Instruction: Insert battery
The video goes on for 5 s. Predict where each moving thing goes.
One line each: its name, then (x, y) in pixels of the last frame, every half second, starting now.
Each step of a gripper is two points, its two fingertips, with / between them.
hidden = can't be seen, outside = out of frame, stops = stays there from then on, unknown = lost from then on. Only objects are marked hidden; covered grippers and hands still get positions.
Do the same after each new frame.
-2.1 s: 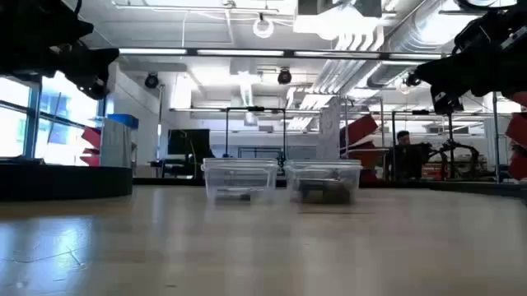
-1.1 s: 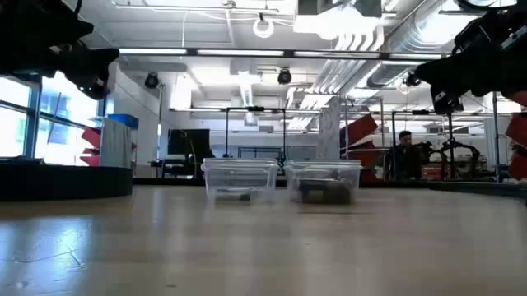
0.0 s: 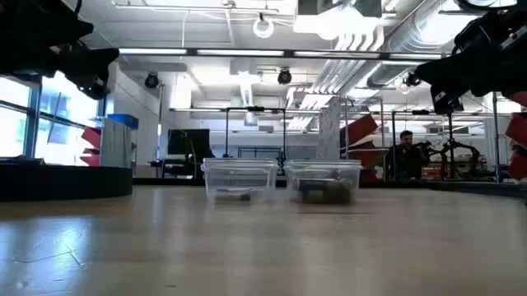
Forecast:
right gripper: (415, 72)/(407, 81) (415, 72)/(407, 81) (415, 72)/(407, 81) (415, 72)/(407, 81) (414, 73)/(406, 82) (409, 77)/(405, 83) (414, 86)/(408, 84) (422, 98)/(411, 84) (496, 146)/(498, 137) (522, 174)/(525, 164) (489, 180)/(515, 180)

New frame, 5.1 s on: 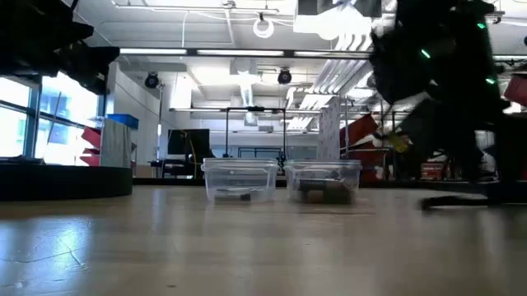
black flashlight with wrist strap: (508, 193) (501, 192) (502, 192) (502, 192) (415, 150) (367, 152) (333, 165) (311, 150) (304, 143) (302, 140) (301, 136)
left gripper: (94, 30)/(120, 50) (113, 33)/(128, 60) (136, 50)/(139, 70) (137, 50)/(139, 69) (133, 46)/(139, 64) (149, 90)/(149, 103) (178, 127)/(175, 131) (216, 129)/(214, 132) (207, 157)/(205, 158) (214, 159)/(212, 161) (227, 152)/(226, 155)
right gripper: (475, 181)/(511, 184) (487, 153)/(513, 154) (509, 186)/(524, 183) (503, 196)/(519, 195) (395, 150)/(405, 149) (347, 151)/(355, 149) (318, 159)/(322, 157) (295, 144)/(298, 140) (287, 135)/(291, 130) (285, 130)/(288, 126) (282, 127)/(287, 123)

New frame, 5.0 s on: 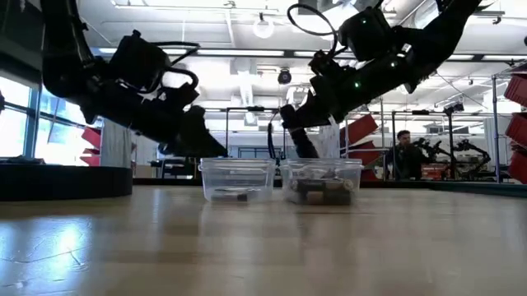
black flashlight with wrist strap: (301, 136) (301, 136) (300, 135) (300, 134) (298, 131) (295, 127) (294, 126) (293, 125) (295, 131) (298, 140) (300, 150)
left gripper: (227, 152)/(226, 155) (189, 137)/(187, 141) (183, 147)/(180, 150) (176, 156)/(174, 158) (173, 160)/(171, 162) stops
right gripper: (282, 127)/(287, 123) (282, 127)/(287, 123) (282, 126)/(286, 121) (282, 125)/(286, 120) (281, 122)/(285, 118) (279, 118)/(283, 114) (278, 117)/(283, 113) (278, 116)/(282, 112) (280, 120)/(284, 116) (284, 128)/(288, 125) (287, 136)/(290, 133)

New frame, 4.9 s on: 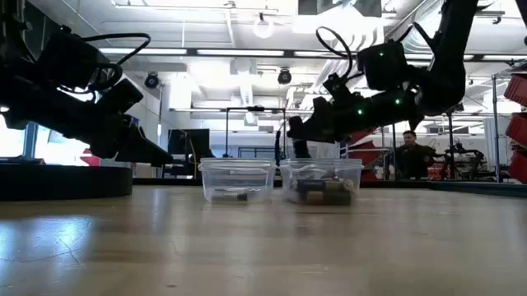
black flashlight with wrist strap: (301, 148) (298, 156) (299, 160) (302, 164) (305, 166) (309, 166) (313, 166) stops
left gripper: (173, 160)/(171, 162) (173, 160)/(171, 162) (173, 160)/(171, 162) (173, 160)/(171, 162) (173, 160)/(171, 162) (173, 160)/(171, 162) (173, 160)/(171, 162) (173, 160)/(171, 162) (176, 156)/(175, 159) (185, 148)/(183, 151) (194, 141)/(192, 144)
right gripper: (287, 135)/(291, 132) (285, 141)/(289, 138) (286, 146)/(290, 144) (288, 151)/(293, 149) (290, 154)/(296, 152) (292, 153)/(300, 153) (294, 146)/(304, 147) (297, 126)/(309, 127) (302, 110)/(316, 114) (307, 112)/(321, 118) (312, 115)/(326, 121)

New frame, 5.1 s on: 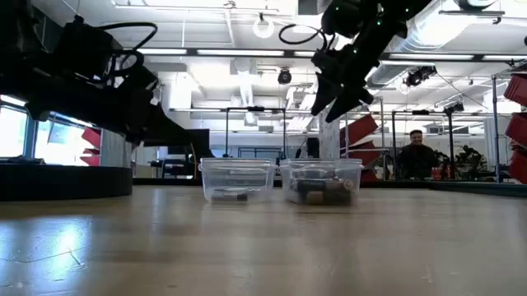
black flashlight with wrist strap: (314, 166) (314, 166) (314, 166) (314, 166) (313, 165) (313, 163) (313, 161) (312, 158) (313, 158) (285, 153) (270, 157)
left gripper: (196, 139)/(194, 142) (245, 121)/(243, 123) (297, 148)/(293, 150) (319, 160)/(310, 160) (320, 158)/(310, 159) (320, 157)/(311, 158) (320, 156)/(312, 157) (320, 153)/(313, 154) (319, 155)/(313, 156) (293, 155)/(287, 155) (278, 155)/(273, 156)
right gripper: (313, 115)/(327, 122) (312, 127)/(327, 132) (316, 128)/(329, 132) (319, 129)/(330, 132) (316, 127)/(328, 131) (314, 125)/(327, 129) (312, 124)/(325, 128) (313, 125)/(327, 130) (318, 128)/(330, 133) (310, 113)/(320, 121) (289, 113)/(300, 121)

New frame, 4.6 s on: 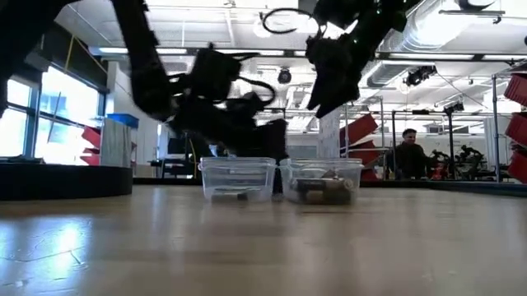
black flashlight with wrist strap: (278, 152) (268, 159) (263, 163) (266, 163) (268, 163) (268, 163) (268, 163) (268, 163) (273, 162) stops
left gripper: (287, 155)/(281, 155) (276, 156)/(271, 156) (270, 156)/(264, 157) (272, 155)/(266, 156) (273, 155)/(268, 155) (273, 155)/(268, 155) (273, 155)/(268, 155) (274, 155)/(268, 156) (277, 157)/(270, 158) stops
right gripper: (308, 109)/(318, 118) (284, 114)/(296, 122) (264, 119)/(278, 127) (260, 125)/(274, 132) (260, 130)/(271, 137) (258, 136)/(265, 142) (260, 136)/(266, 142) (262, 136)/(267, 142) (265, 135)/(270, 139) (265, 130)/(272, 135) (264, 124)/(274, 130)

